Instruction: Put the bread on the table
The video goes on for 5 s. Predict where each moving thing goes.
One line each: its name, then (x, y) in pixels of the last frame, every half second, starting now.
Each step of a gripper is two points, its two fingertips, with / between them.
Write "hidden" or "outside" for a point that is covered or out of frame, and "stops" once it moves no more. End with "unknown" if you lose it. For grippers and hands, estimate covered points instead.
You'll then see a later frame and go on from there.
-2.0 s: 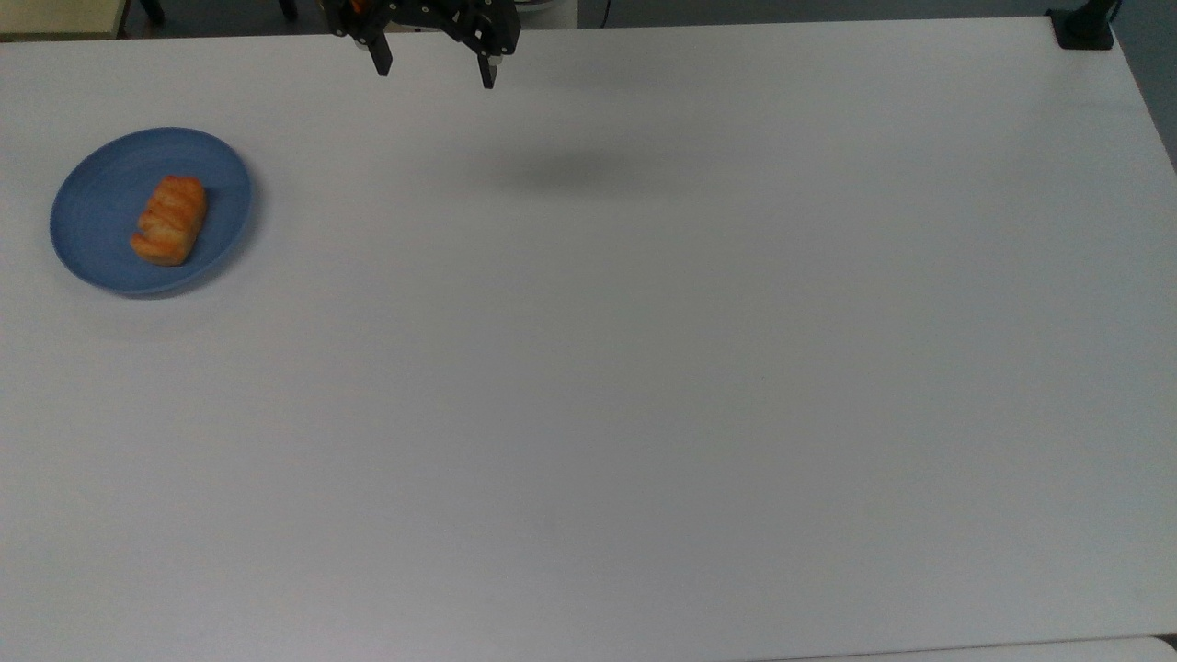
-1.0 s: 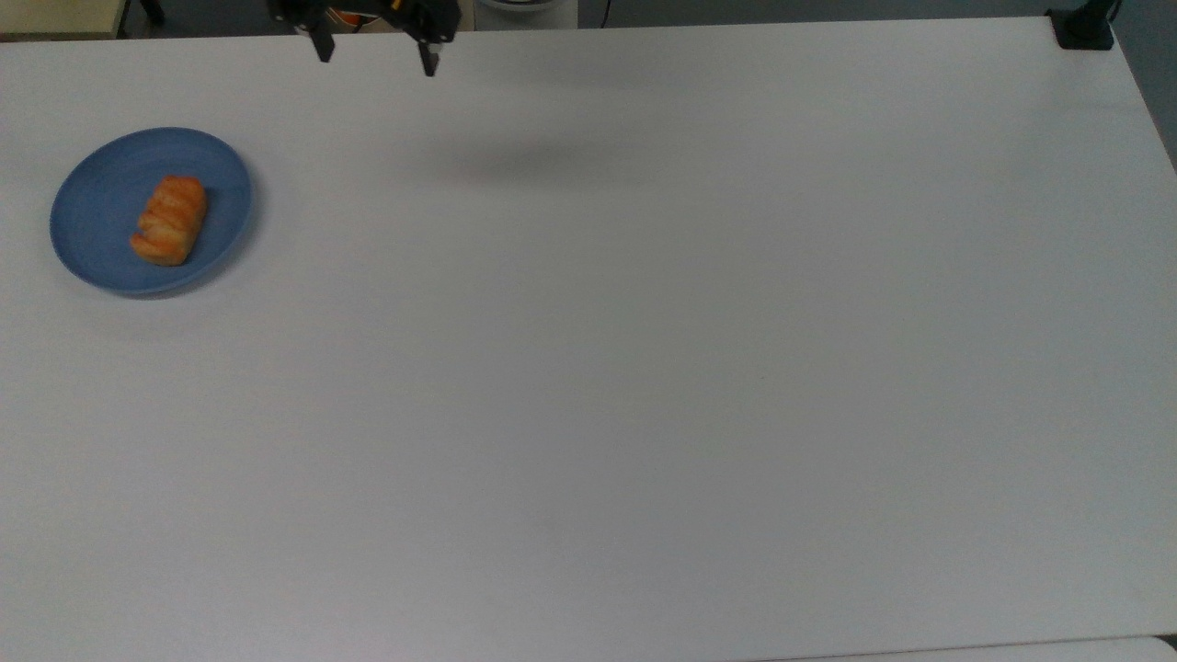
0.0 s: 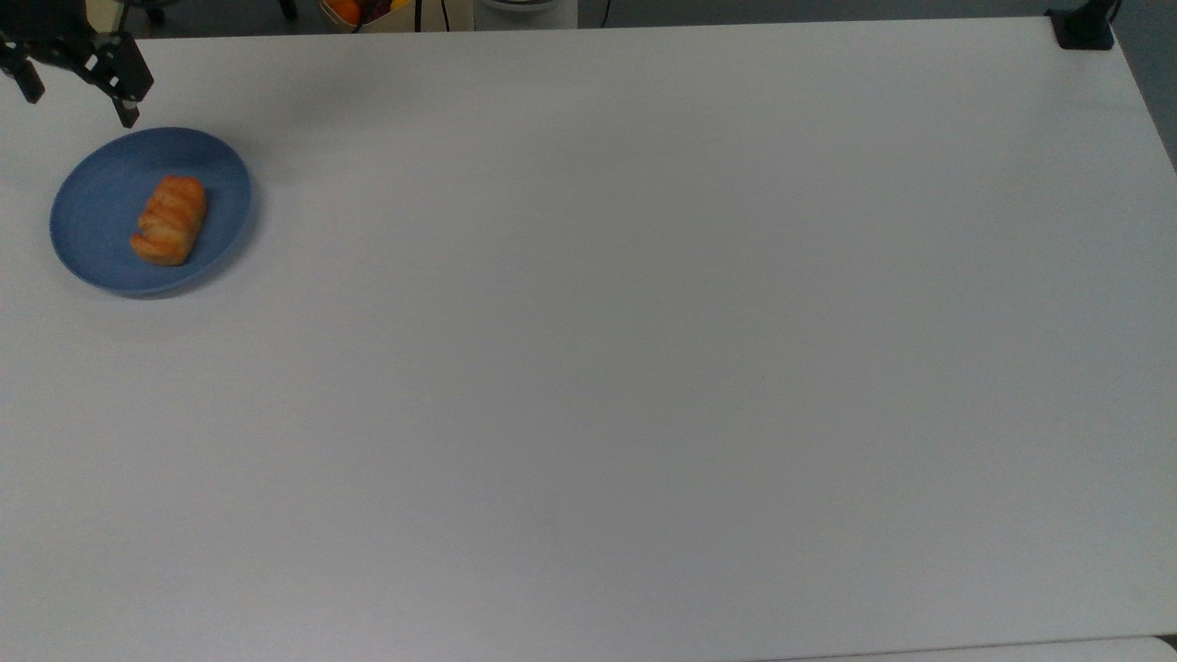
golden bread pastry: (169, 221) (169, 221) (169, 221) (169, 221) (166, 221) (159, 226) (152, 224) (136, 219) (163, 204) (240, 184) (344, 164)
black two-finger gripper: (33, 101)/(129, 125) (76, 154)/(163, 177) (108, 188)/(187, 208) (126, 207)/(200, 225) (136, 211)/(195, 228) (155, 213)/(178, 223) (151, 211)/(171, 220) (137, 205)/(155, 215) (164, 188)/(182, 198) (239, 164)/(258, 172) (344, 142)/(362, 149)

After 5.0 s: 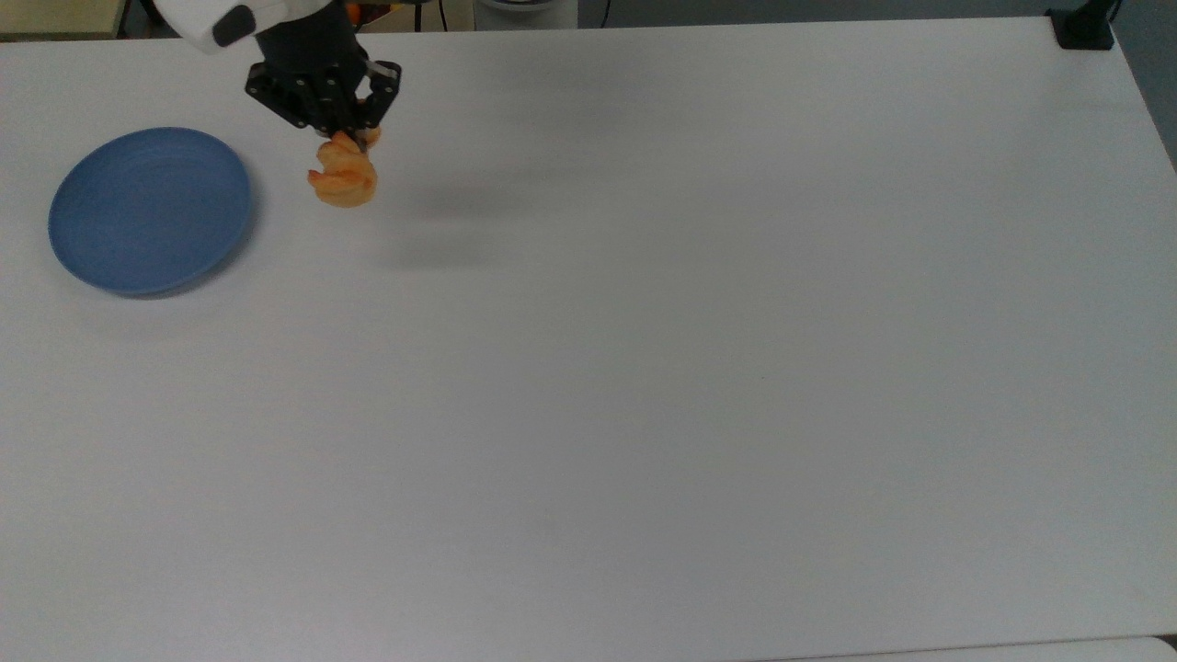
golden bread pastry: (344, 164) (500, 181) (646, 201) (778, 257) (886, 310) (930, 346) (927, 355) (909, 357) (906, 359) stops
black two-finger gripper: (344, 142)/(362, 149) (489, 157)/(509, 158) (631, 177)/(653, 175) (760, 236)/(782, 231) (865, 294)/(886, 288) (908, 333)/(929, 325) (904, 343)/(943, 334) (889, 346)/(971, 338) (882, 353)/(972, 336) (880, 353)/(965, 336) (896, 342)/(984, 324)

